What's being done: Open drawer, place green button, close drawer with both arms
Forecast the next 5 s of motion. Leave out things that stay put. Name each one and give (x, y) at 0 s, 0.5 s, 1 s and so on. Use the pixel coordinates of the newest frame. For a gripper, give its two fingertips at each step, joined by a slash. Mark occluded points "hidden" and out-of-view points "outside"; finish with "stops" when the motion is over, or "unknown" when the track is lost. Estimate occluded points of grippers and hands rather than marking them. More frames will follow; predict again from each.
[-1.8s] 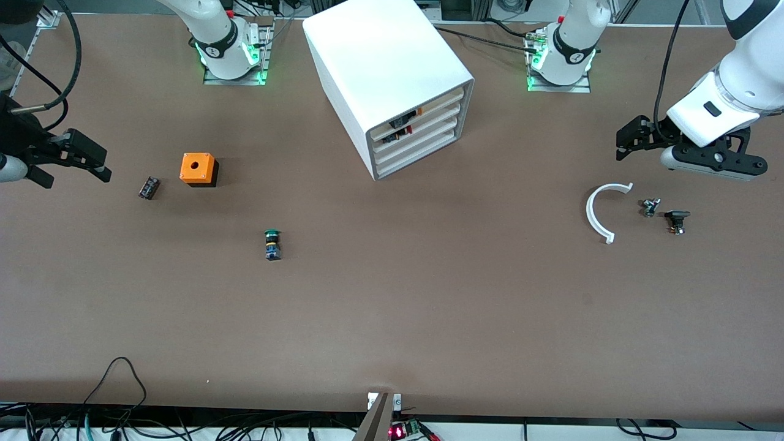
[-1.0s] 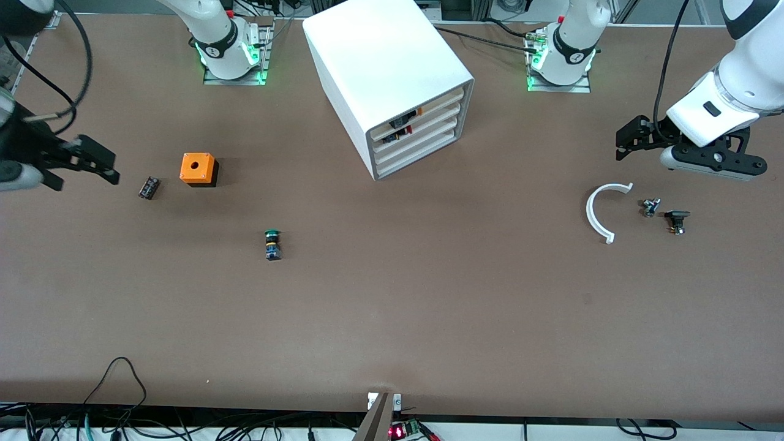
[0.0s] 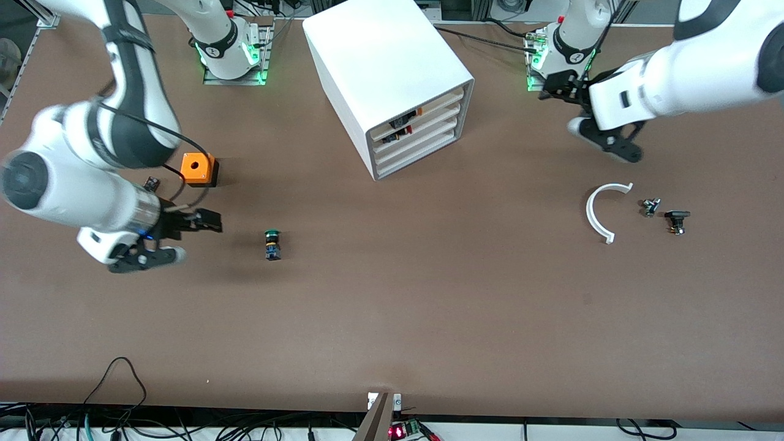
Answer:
green push button: (272, 244) (272, 244) (272, 244) (272, 244) (272, 244) (271, 244) (265, 240) (258, 234) (275, 224) (308, 212) (354, 196)
white bottom drawer: (401, 123) (401, 123) (401, 123) (401, 123) (401, 123) (401, 123) (401, 123) (401, 123) (408, 132) (422, 150) (429, 159)
robot's left gripper: (540, 94)/(575, 114) (498, 103)/(516, 127) (470, 133)/(478, 155) (460, 138)/(464, 156) (446, 134)/(451, 151) (439, 136)/(442, 151) (421, 131)/(423, 142) (421, 135)/(421, 138) (424, 140)/(425, 144) (446, 169)/(446, 173) (457, 184)/(458, 190)
robot's right gripper: (183, 237)/(221, 230) (226, 255)/(261, 247) (245, 260)/(278, 252) (257, 260)/(284, 253) (267, 259)/(278, 256) (267, 260)/(278, 258) (262, 253)/(274, 252) (244, 251)/(257, 253) (250, 240)/(263, 245) (290, 223)/(301, 232) (333, 205)/(343, 216)

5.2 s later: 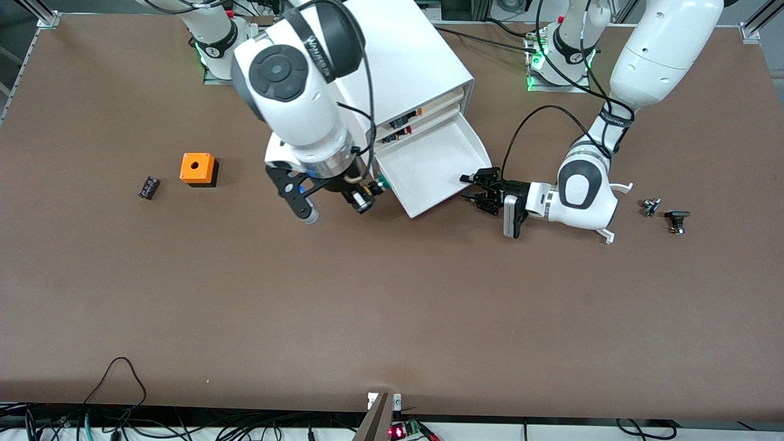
green push button: (372, 190) (418, 189) (438, 188) stops
robot's left gripper: (461, 179)/(462, 193) (481, 164)/(484, 189) (517, 139)/(534, 160) (557, 128)/(597, 140) (567, 184)/(613, 191) (566, 210)/(612, 216) (556, 219)/(600, 222) (533, 222)/(571, 217) (494, 219)/(526, 205) (470, 218)/(501, 205) (453, 213)/(480, 199)
robot's right gripper: (356, 199)/(364, 210) (398, 196)/(405, 207) (423, 192)/(429, 202) (430, 188)/(436, 198) (425, 183)/(439, 206) (390, 197)/(414, 223) (325, 217)/(358, 239) (239, 233)/(278, 245) (161, 230)/(204, 232) (110, 204)/(156, 200) (99, 176)/(148, 172)

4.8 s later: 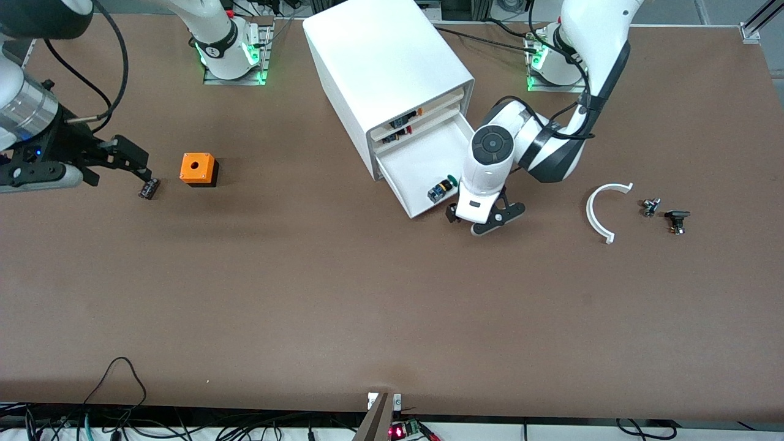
green push button: (442, 187) (442, 187) (430, 172) (418, 155) (410, 143) stops
white bottom drawer: (431, 163) (431, 162) (419, 148) (408, 132) (401, 123) stops
robot's left gripper: (458, 218)/(486, 204) (447, 207)/(473, 193) (431, 191)/(457, 176) (412, 168)/(439, 154) (408, 161)/(434, 145) (411, 159)/(437, 144) (441, 170)/(473, 156) (508, 194)/(550, 191) (584, 198)/(633, 207) (623, 191)/(669, 201) (627, 170)/(674, 180)
robot's right gripper: (99, 182)/(147, 178) (94, 173)/(144, 170) (92, 172)/(142, 168) (88, 168)/(138, 164) (71, 164)/(123, 161) (60, 169)/(115, 167) stops

